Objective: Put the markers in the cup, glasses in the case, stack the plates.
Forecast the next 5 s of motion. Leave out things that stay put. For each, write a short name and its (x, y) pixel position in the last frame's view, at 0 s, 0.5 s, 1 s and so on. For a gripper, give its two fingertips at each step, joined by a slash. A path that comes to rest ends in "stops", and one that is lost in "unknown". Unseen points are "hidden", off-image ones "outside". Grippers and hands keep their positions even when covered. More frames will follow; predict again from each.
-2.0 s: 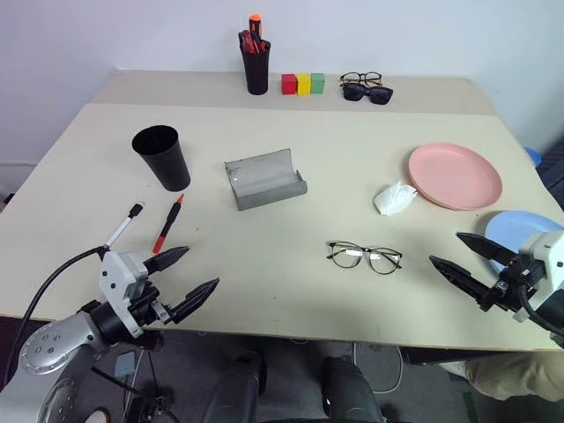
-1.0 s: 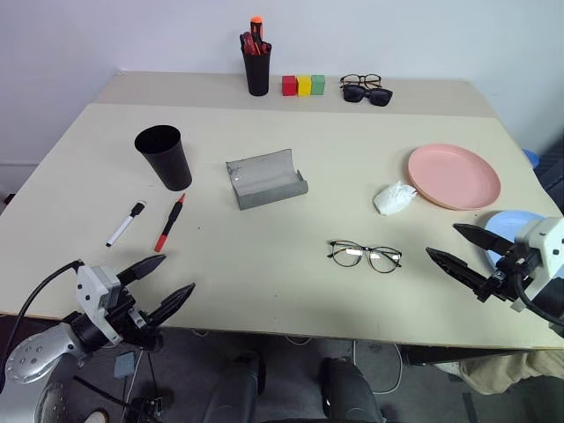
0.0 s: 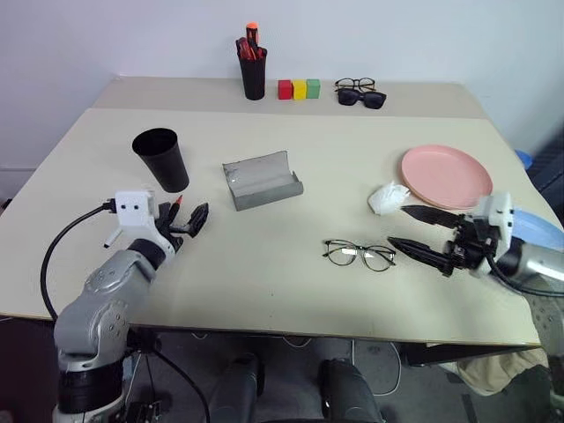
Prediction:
red and black marker: (167, 226) (165, 224) (161, 224) (165, 224) (193, 159) (170, 123) (146, 86) (148, 120) (157, 154) (153, 156) (150, 159)
white marker with black cap: (123, 226) hidden hidden hidden hidden hidden hidden hidden hidden (107, 230) (106, 231)
grey glasses case: (262, 181) (260, 180) (260, 180) (260, 180) (252, 179) (252, 179) (252, 179) (252, 179) (252, 179) (248, 180) (245, 180)
thin-framed clear eyeglasses: (360, 255) (357, 255) (357, 255) (357, 255) (351, 251) (351, 251) (351, 251) (351, 251) (351, 251) (346, 249) (344, 249)
left gripper: (169, 203)/(207, 203) (163, 205)/(201, 208) (153, 208)/(190, 210) (160, 214)/(169, 214) (190, 141)/(200, 139) (167, 107)/(176, 106) (143, 72)/(152, 72) (134, 90)/(157, 94) (130, 104)/(170, 113) (160, 159)/(188, 175) (139, 192)/(160, 204)
right gripper: (400, 208)/(387, 238) (335, 195)/(330, 230) (330, 190)/(324, 226) (331, 190)/(325, 225) (329, 184)/(323, 219) (326, 180)/(319, 214) (323, 175)/(316, 209) (325, 176)/(318, 210) (329, 178)/(321, 211) (327, 177)/(321, 211) (319, 179)/(314, 217)

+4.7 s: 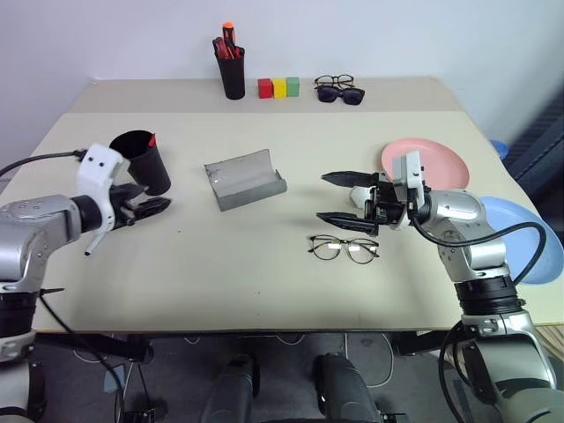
white marker with black cap: (104, 232) (108, 231) (111, 230) (130, 190) (147, 101) (113, 97) (117, 123) hidden hidden hidden hidden
grey glasses case: (245, 180) (245, 180) (245, 180) (245, 180) (247, 179) (251, 179) (250, 179) (252, 179) (253, 179) (258, 184) (263, 191)
left gripper: (147, 187)/(172, 201) (133, 196)/(152, 205) (119, 204)/(131, 210) (130, 168)/(139, 169) (147, 71)/(157, 71) (103, 66)/(113, 66) (106, 96)/(115, 96) (114, 109)/(138, 109) (122, 122)/(161, 122) (177, 147)/(205, 149) (231, 190)/(244, 193)
right gripper: (321, 177)/(316, 214) (318, 181)/(313, 218) (315, 184)/(310, 222) (313, 181)/(307, 219) (312, 170)/(304, 206) (311, 167)/(301, 201) (308, 163)/(298, 197) (309, 160)/(298, 193) (310, 158)/(298, 190) (335, 166)/(320, 197) (362, 175)/(342, 205)

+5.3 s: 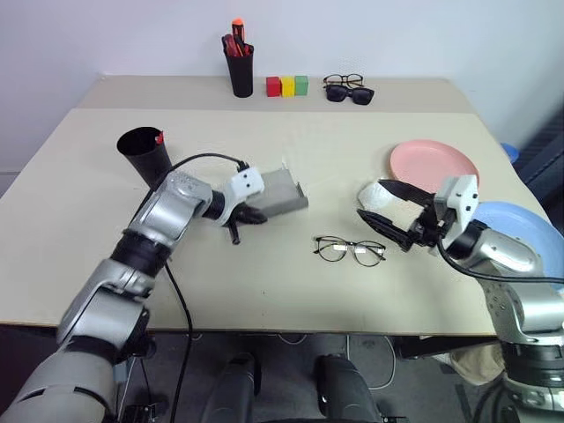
grey glasses case: (267, 196) (279, 224) (281, 220) (292, 219) (279, 218) (277, 216) (277, 214) (277, 214) (276, 214) (276, 214) (269, 215)
thin-framed clear eyeglasses: (351, 251) (353, 251) (358, 252) (368, 255) (377, 256) (377, 256) (378, 256) (378, 254) (357, 237) (303, 201) (284, 197)
left gripper: (264, 216)/(268, 220) (269, 249)/(273, 253) (272, 243)/(276, 248) (283, 243)/(287, 248) (271, 241)/(275, 245) (273, 226)/(274, 265) (257, 233)/(260, 272) (232, 249)/(236, 291) (219, 248)/(229, 289) (204, 254)/(220, 292) (196, 261)/(215, 297)
right gripper: (378, 181)/(356, 210) (405, 207)/(382, 232) (407, 209)/(385, 233) (410, 207)/(386, 232) (407, 205)/(384, 231) (404, 221)/(389, 249) (385, 234)/(376, 262) (375, 244)/(371, 262) (352, 233)/(352, 239) (300, 199)/(299, 206) (281, 196)/(280, 203)

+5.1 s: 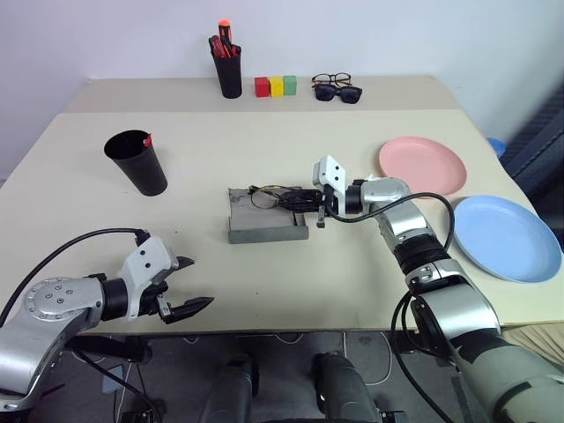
thin-framed clear eyeglasses: (282, 198) (276, 221) (273, 221) (273, 222) (273, 223) (273, 223) (273, 222) (272, 219) stops
left gripper: (195, 262)/(214, 298) (196, 251)/(217, 286) (190, 233)/(214, 265) (184, 221)/(211, 250) (182, 216)/(209, 243) (183, 217)/(210, 244) (183, 219)/(210, 245) (182, 221)/(210, 247) (183, 222)/(210, 248) (184, 224)/(211, 250) (184, 227)/(211, 253)
right gripper: (279, 197)/(278, 204) (281, 193)/(274, 228) (288, 188)/(281, 222) (294, 186)/(284, 220) (296, 180)/(285, 215) (297, 183)/(285, 218) (298, 185)/(285, 218) (298, 179)/(283, 212) (299, 172)/(284, 206) (292, 182)/(279, 218) (281, 195)/(270, 231)

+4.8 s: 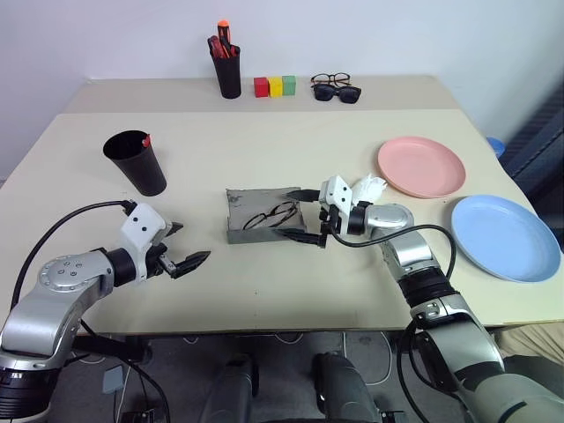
thin-framed clear eyeglasses: (271, 217) (272, 217) (271, 219) (269, 221) (269, 221) (270, 221) (271, 219) (271, 219) (271, 219) (268, 215) (275, 187)
left gripper: (184, 226)/(211, 251) (183, 230)/(210, 256) (181, 229)/(209, 255) (184, 228)/(212, 254) (185, 227)/(212, 254) (183, 229)/(211, 256) (183, 232)/(211, 257) (182, 233)/(210, 258) (180, 234)/(208, 259) (178, 235)/(207, 260) (179, 230)/(208, 256)
right gripper: (285, 195)/(274, 231) (275, 196)/(265, 230) (282, 210)/(276, 245) (289, 206)/(281, 241) (290, 204)/(280, 239) (276, 218)/(275, 222) (279, 211)/(271, 235) (281, 207)/(273, 229) (283, 202)/(275, 223) (281, 205)/(278, 213) (287, 182)/(286, 185)

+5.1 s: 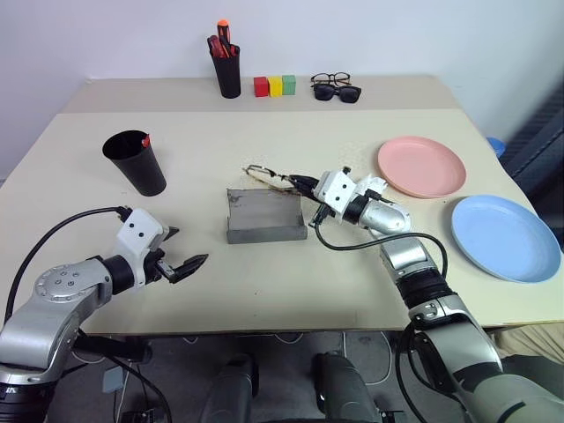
thin-framed clear eyeglasses: (277, 180) (277, 180) (266, 197) (267, 202) (266, 215) (267, 213) (264, 213) (264, 212) (261, 212) (256, 216) (262, 199)
left gripper: (180, 229)/(209, 255) (176, 231)/(205, 254) (177, 234)/(205, 257) (183, 238)/(210, 263) (195, 237)/(219, 268) (211, 229)/(219, 263) (225, 215)/(224, 252) (210, 231)/(203, 271) (204, 235)/(202, 277) (199, 234)/(200, 276) (200, 232)/(203, 271)
right gripper: (289, 175)/(287, 179) (289, 187)/(287, 191) (280, 207)/(277, 211) (283, 201)/(277, 210) (289, 190)/(279, 214) (353, 178)/(330, 211) (340, 170)/(319, 204) (282, 198)/(272, 230) (274, 197)/(266, 228) (269, 206)/(268, 211) (275, 191)/(274, 196)

